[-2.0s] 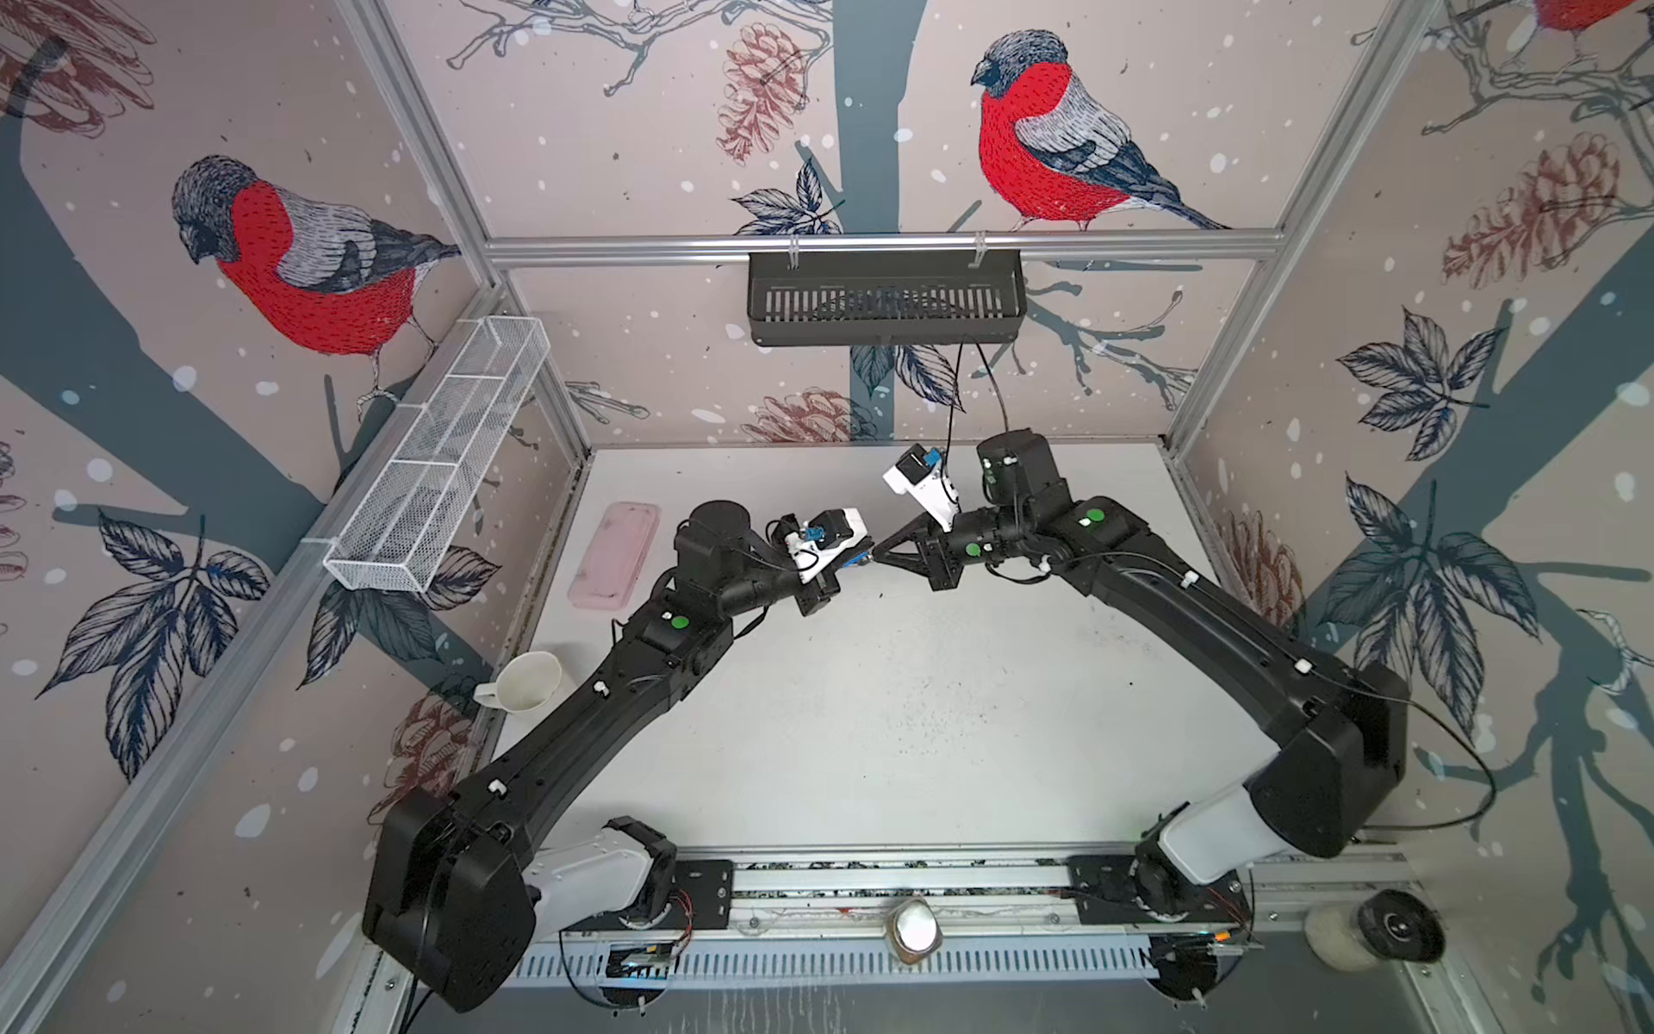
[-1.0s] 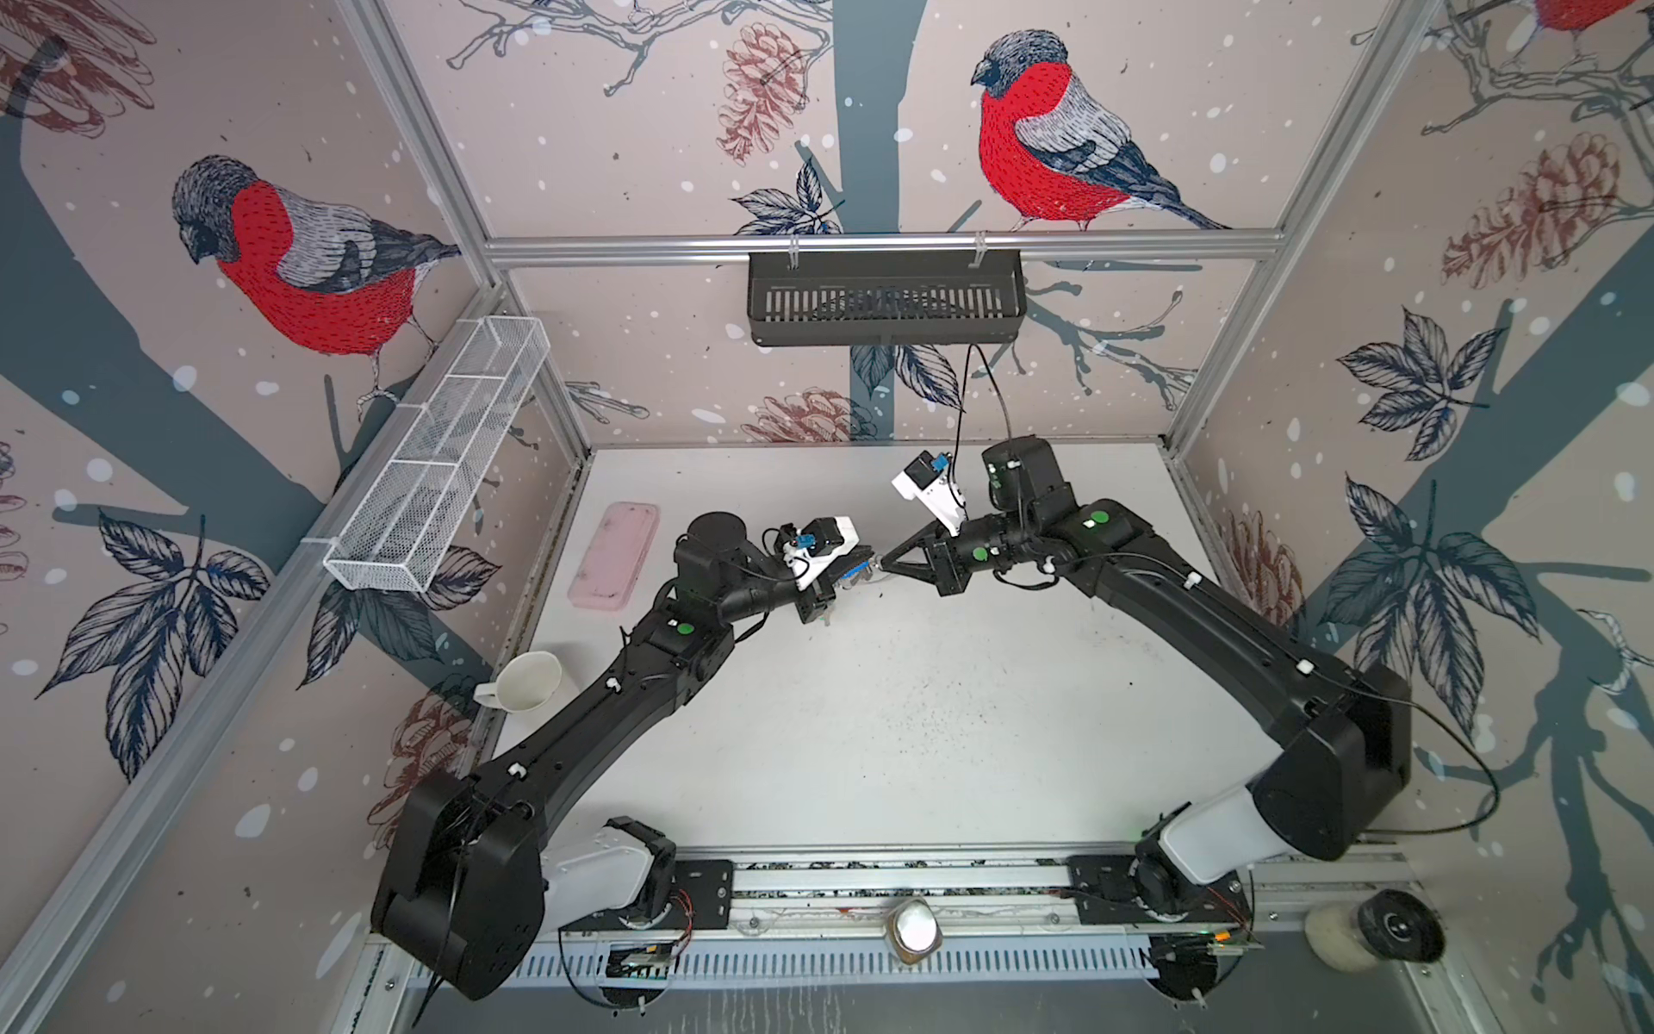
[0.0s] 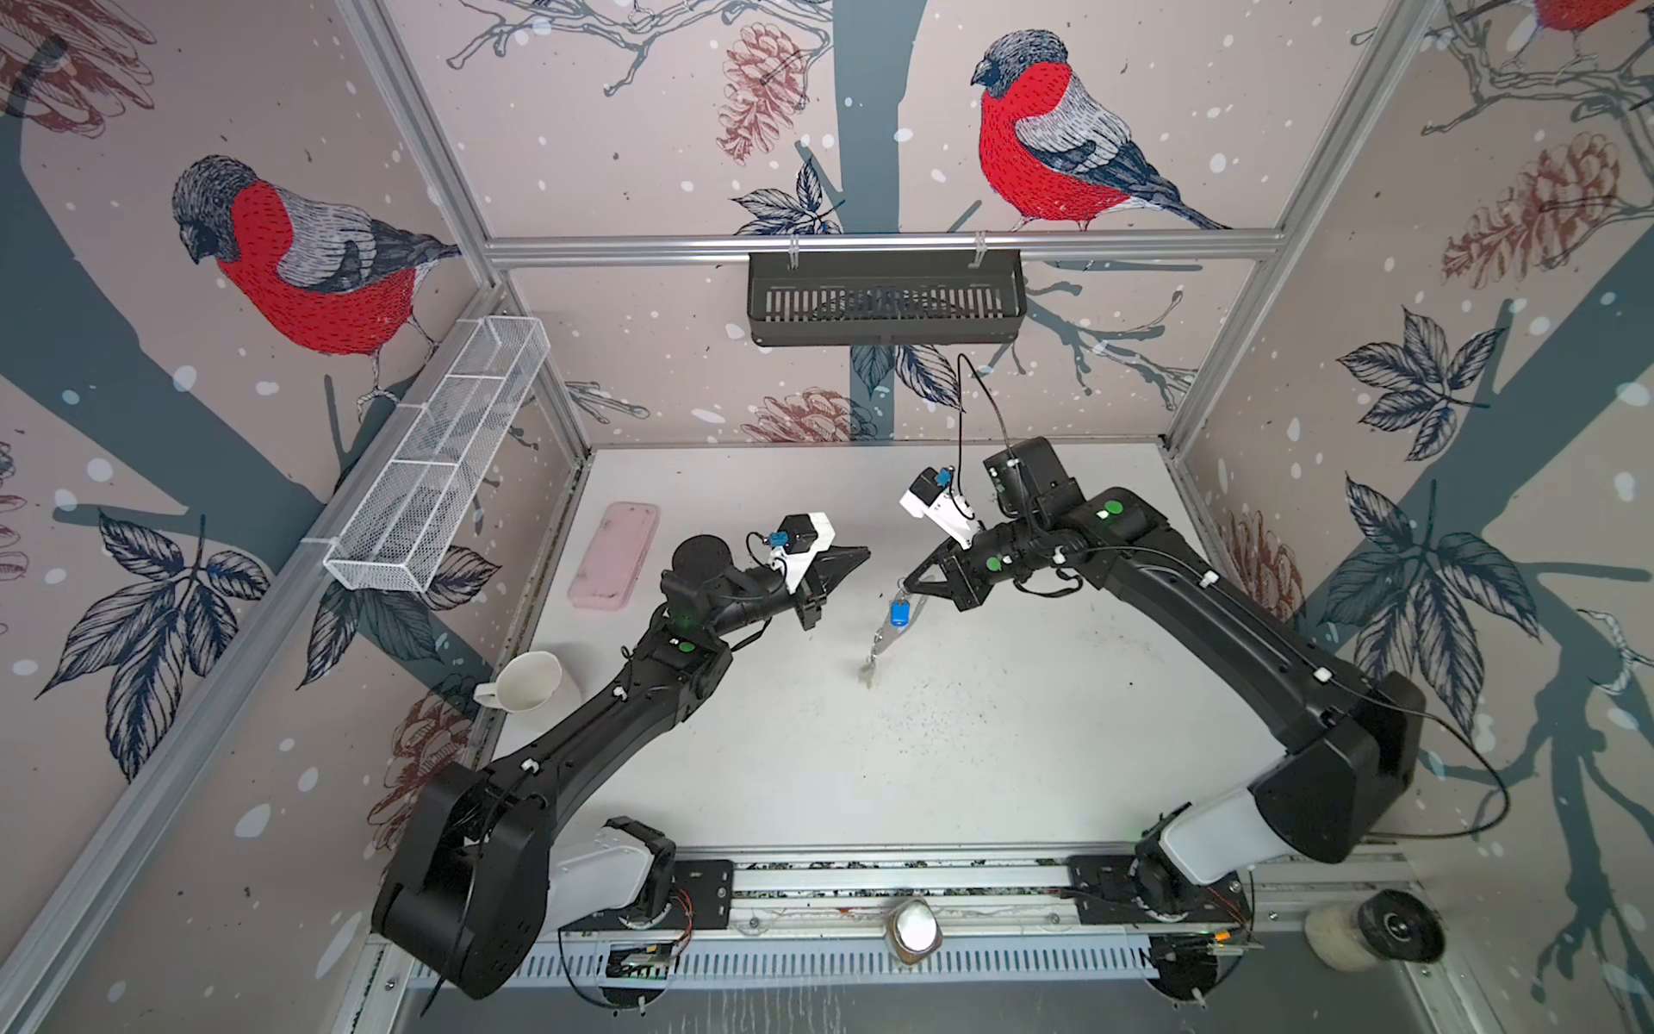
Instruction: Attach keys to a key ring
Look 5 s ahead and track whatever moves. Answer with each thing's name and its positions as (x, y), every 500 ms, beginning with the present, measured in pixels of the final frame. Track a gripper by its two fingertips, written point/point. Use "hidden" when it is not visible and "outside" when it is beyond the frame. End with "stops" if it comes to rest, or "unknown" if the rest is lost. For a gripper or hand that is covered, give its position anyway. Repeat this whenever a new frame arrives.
flat metal key ring plate: (886, 636) (891, 631) (896, 622) (902, 610) (907, 607) (907, 607) (907, 563) (907, 518) (911, 501) stops
key with blue tag: (897, 613) (902, 609) (905, 606) (907, 607) (910, 610) (909, 603) (908, 567) (912, 518) (921, 492) (898, 485) (908, 498)
key with green tag: (868, 672) (873, 677) (878, 674) (887, 662) (896, 661) (894, 659) (894, 620) (893, 592) stops
robot's left gripper: (867, 551)/(869, 553) (888, 566)/(888, 567) (902, 569)/(903, 575) (906, 567)/(908, 577) (912, 575)/(913, 580) (913, 579)/(913, 579) (905, 548)/(905, 548) (898, 468)/(899, 469) stops
robot's right gripper: (906, 587)/(907, 586) (908, 584)/(908, 583) (913, 577)/(913, 576) (914, 577)/(914, 577) (915, 580)/(915, 579) (918, 582)/(918, 579) (947, 534)/(961, 517) (958, 489)/(969, 478) (941, 450)/(950, 438) (912, 479)/(920, 466) (932, 469)/(940, 458)

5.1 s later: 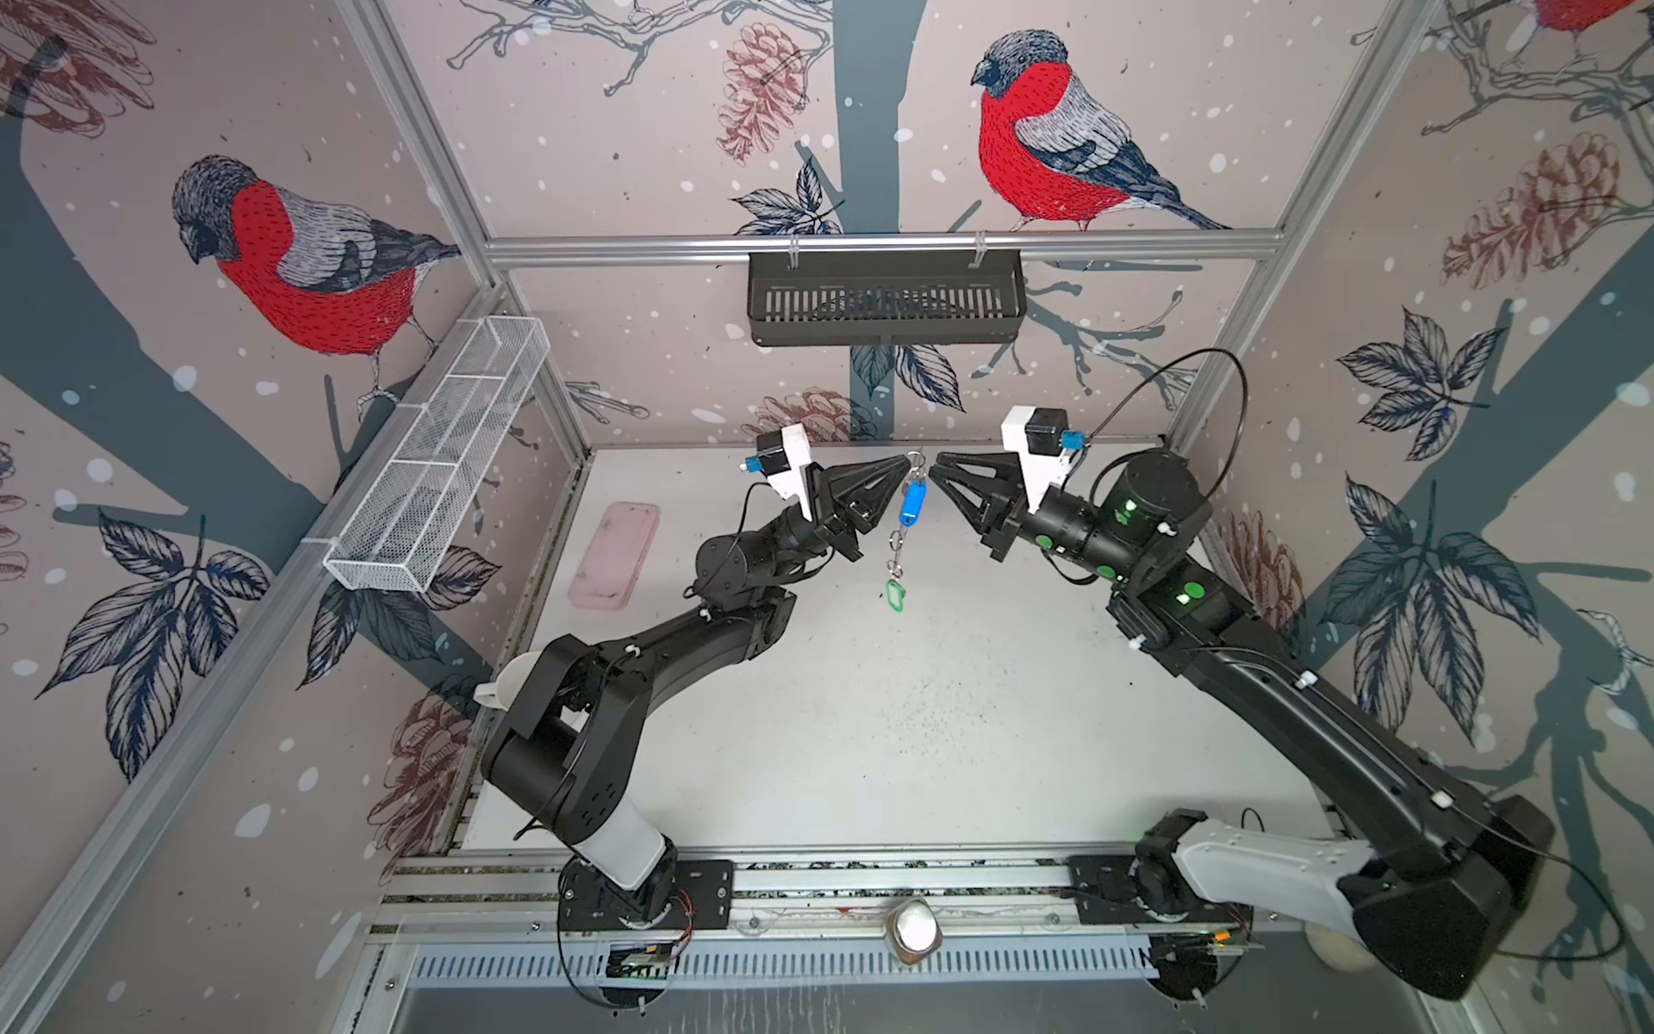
key with green tag: (894, 589) (905, 585) (905, 586) (906, 589) (905, 584) (893, 583) (875, 574) (871, 551) (882, 577) (902, 579) (901, 575)

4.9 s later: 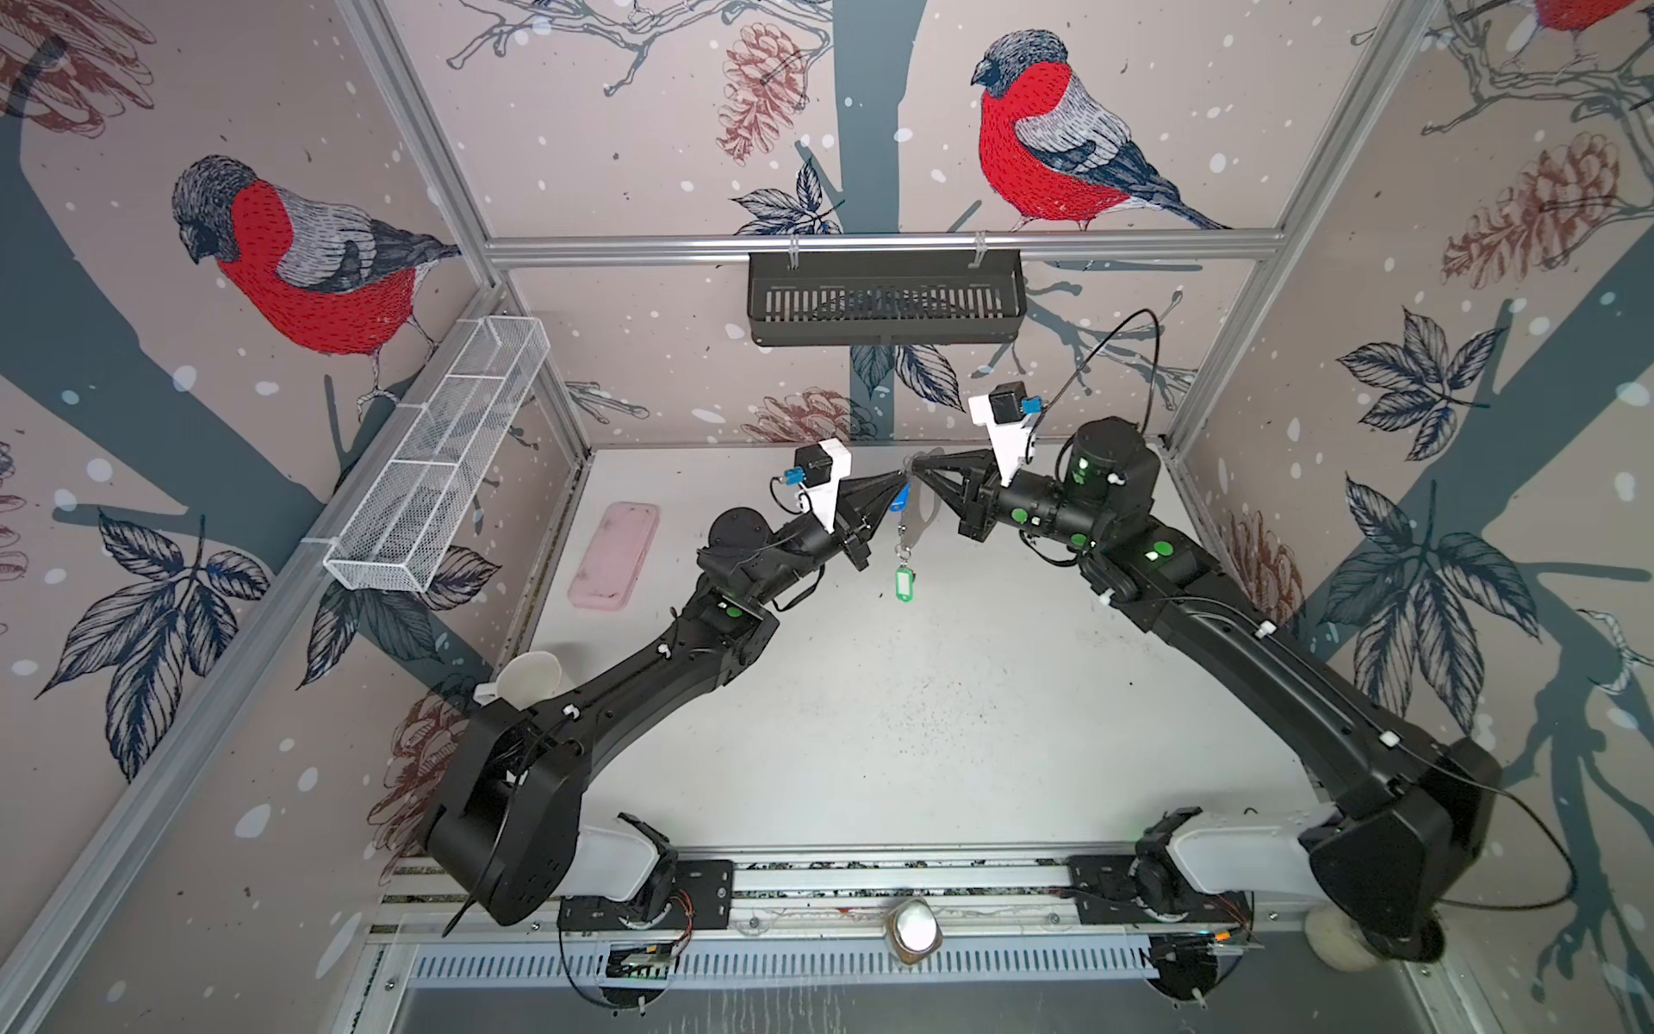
flat metal key ring plate: (915, 509) (904, 511) (885, 503) (877, 508) (886, 516) (891, 529) (892, 535) (887, 535) stops
key with blue tag: (899, 501) (892, 509) (875, 515) (870, 525) (879, 535) (891, 544) (894, 545) (890, 543) stops
key with green tag: (905, 579) (888, 557) (865, 548) (862, 554) (873, 569) (880, 582) (883, 586) (880, 583) (881, 590) (875, 593) (869, 596)
robot's left gripper: (901, 475)/(902, 476) (899, 483)/(900, 484) (878, 493)/(880, 494) (880, 501)/(881, 503) (888, 512)/(889, 513) stops
robot's right gripper: (915, 465)/(915, 464) (908, 475)/(909, 474) (903, 497)/(903, 497) (902, 509)/(904, 507) (916, 516)/(927, 502) (905, 513)/(917, 495) (907, 507)/(914, 497) (900, 514)/(908, 503) (899, 507)/(899, 506) (906, 512)/(907, 511) (903, 522)/(903, 521)

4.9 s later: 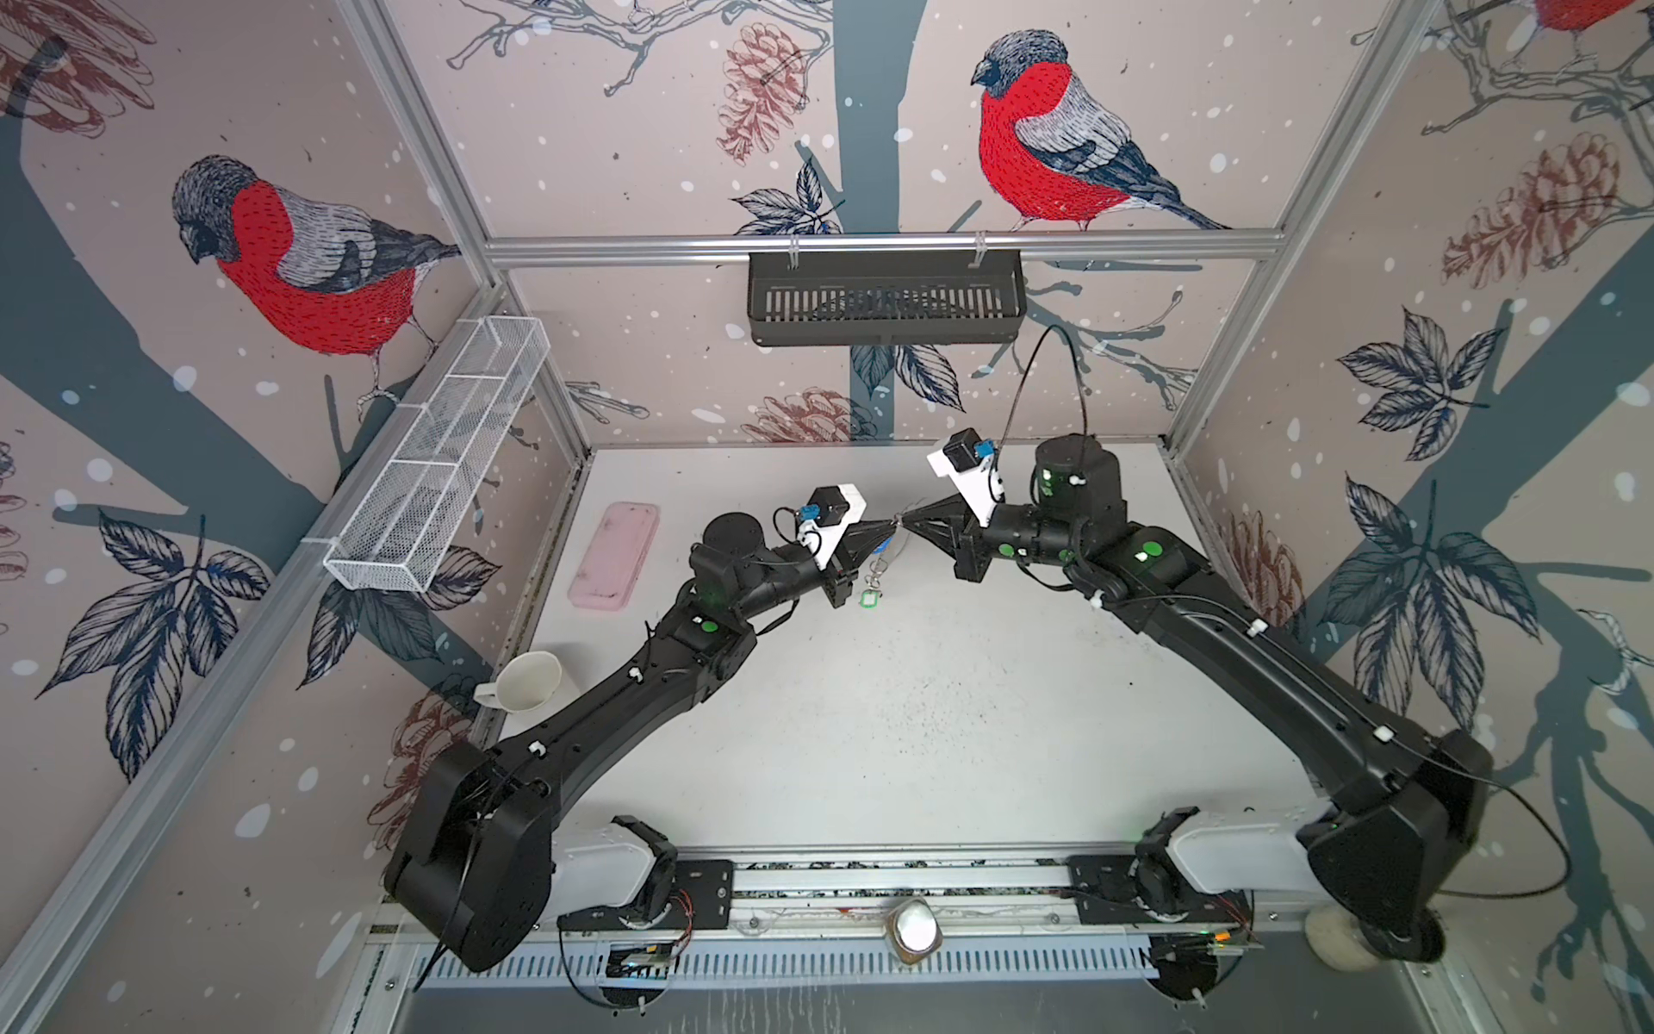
robot's right gripper: (904, 521)/(905, 521) (896, 532)/(897, 531) (905, 535)/(909, 528) (908, 541)/(919, 524) (925, 533)/(938, 521) (915, 522)/(922, 514) (894, 521)/(900, 515) stops

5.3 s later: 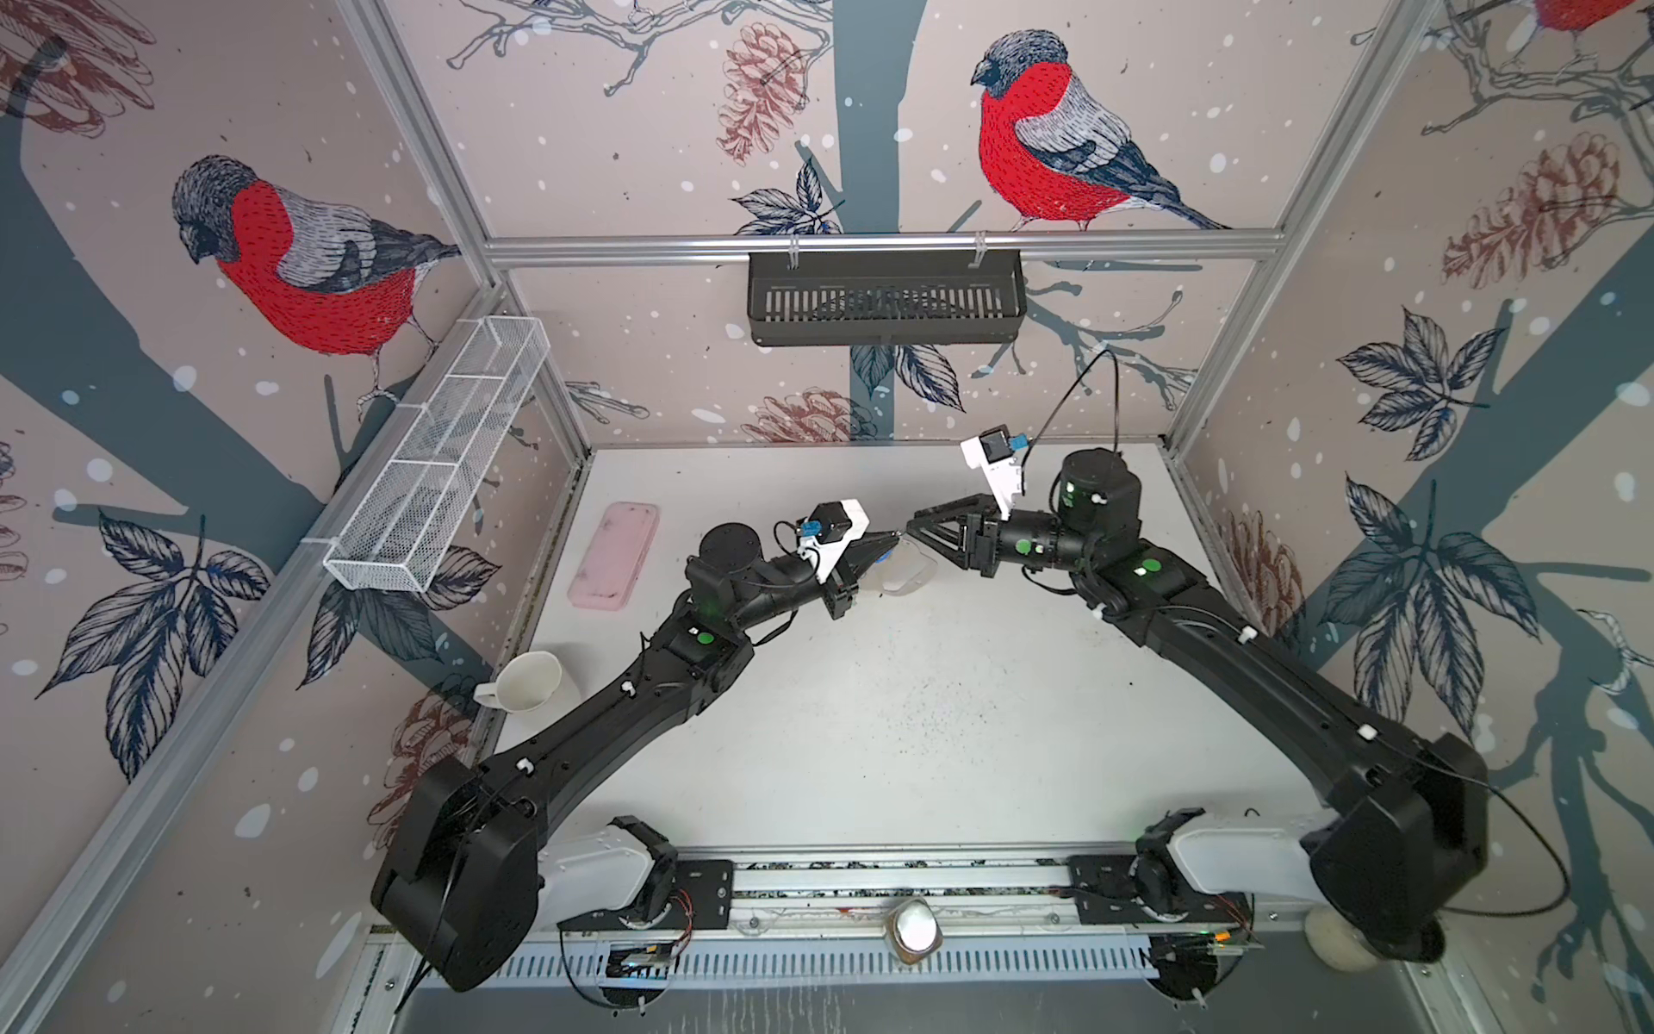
flat metal key ring plate: (899, 566) (910, 575) (902, 554) (902, 525) (902, 511) (902, 511) (906, 514) (912, 522) (918, 545) (928, 572) (921, 586)
key with blue tag: (884, 553) (890, 555) (888, 541) (885, 510) (884, 497) (888, 498) (891, 504) (882, 512) (881, 533) (898, 556) (902, 556)
key with green tag: (858, 589) (869, 600) (855, 576) (853, 548) (855, 534) (864, 543) (868, 560) (875, 575) (906, 605) (923, 633) (920, 640)
robot's left gripper: (896, 537)/(897, 539) (903, 541)/(904, 542) (899, 521)/(900, 523) (894, 489)/(895, 490) (893, 470)/(894, 472) (895, 474)/(896, 475) (898, 476)/(899, 477) (885, 484)/(886, 485) (840, 481)/(857, 496) (834, 489)/(851, 504) (832, 504)/(849, 518)
robot's right gripper: (908, 526)/(916, 518) (931, 536)/(944, 524) (949, 550)/(971, 532) (955, 555)/(980, 533) (956, 550)/(981, 520) (940, 543)/(959, 510) (927, 534)/(929, 528) (932, 532)/(933, 530) (936, 551)/(937, 551) (938, 575)/(939, 574) (931, 581)/(932, 580)

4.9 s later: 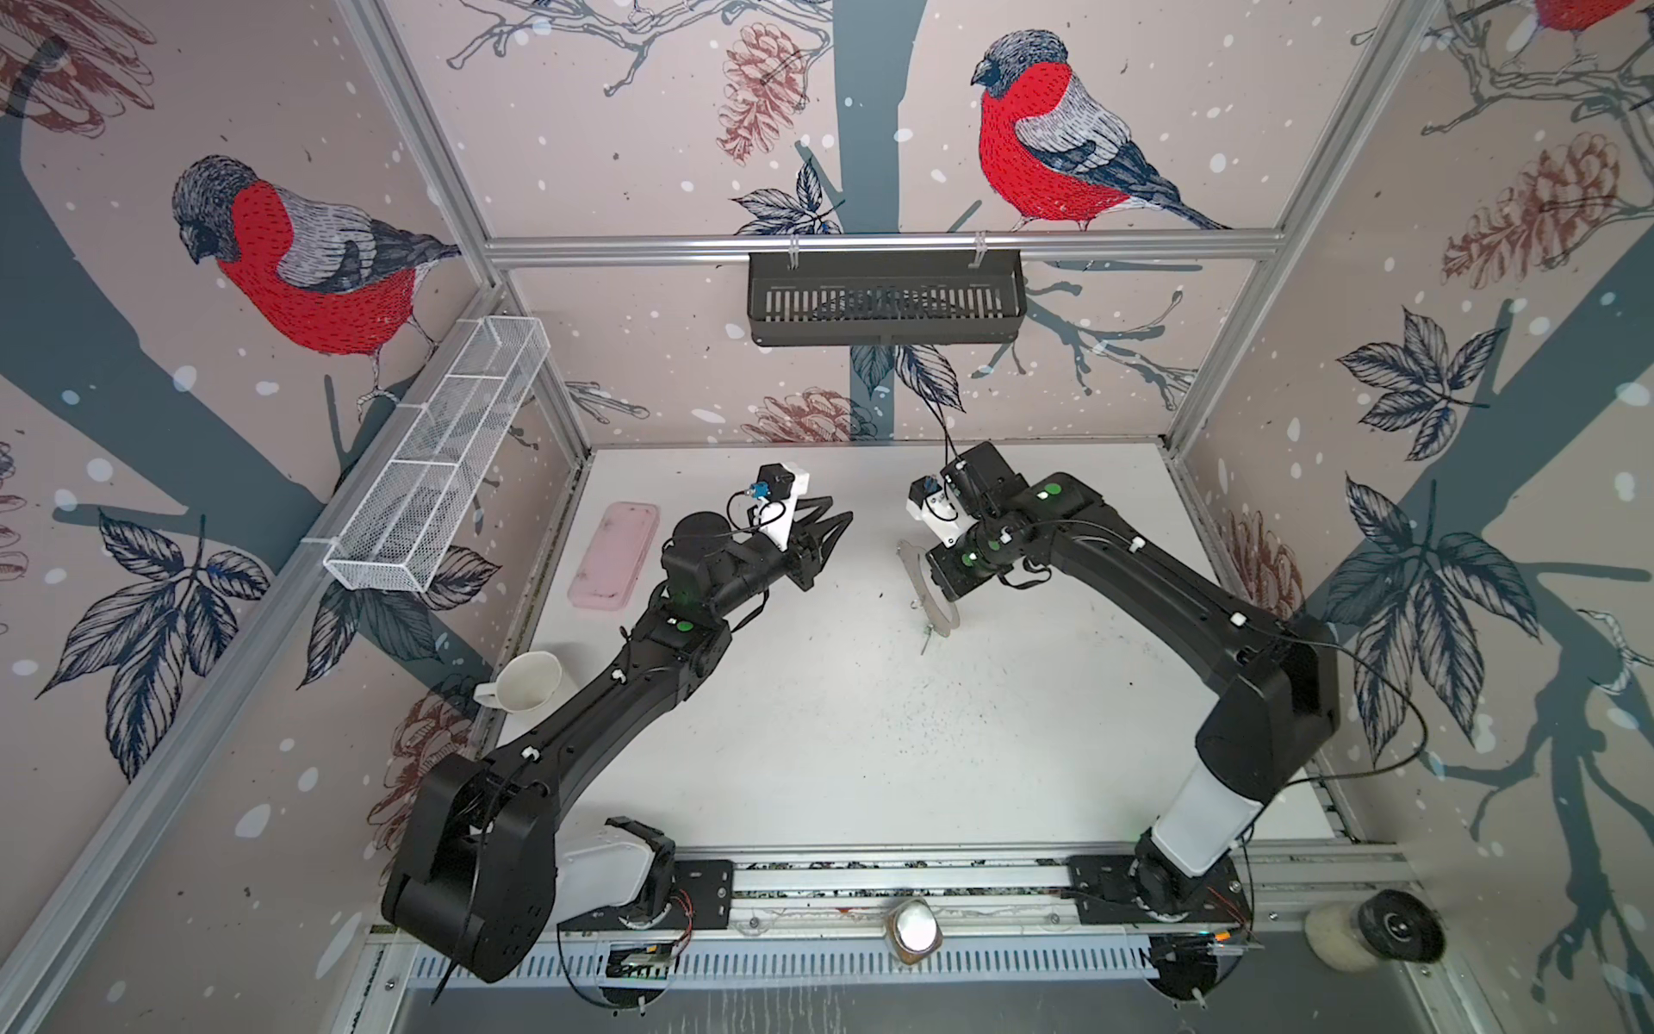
flat metal key ring plate: (928, 587) (894, 584) (848, 561) (884, 597) (933, 605) (959, 603) (980, 598) stops
key with blue tag: (902, 556) hidden hidden (853, 574) (881, 579) (909, 583) (931, 578) stops
key with green tag: (925, 638) (897, 644) (837, 615) (850, 636) (920, 657) (944, 659) (961, 649) stops
robot's left gripper: (833, 501)/(851, 515) (821, 502)/(840, 515) (803, 502)/(823, 514) (802, 506)/(822, 518) (804, 509)/(824, 521) (805, 510)/(825, 522) (805, 511)/(825, 523) (803, 510)/(826, 524) (788, 494)/(818, 508) (770, 458)/(811, 474) (823, 486)/(854, 499)
robot's right gripper: (935, 580)/(936, 580) (900, 575)/(901, 574) (854, 547)/(855, 546) (888, 582)/(889, 582) (938, 587)/(939, 587) (965, 586)/(966, 586) (989, 574)/(998, 574) (1019, 557)/(1040, 556) (1051, 503)/(1080, 508) (1083, 459)/(1125, 466) (1090, 459)/(1134, 467)

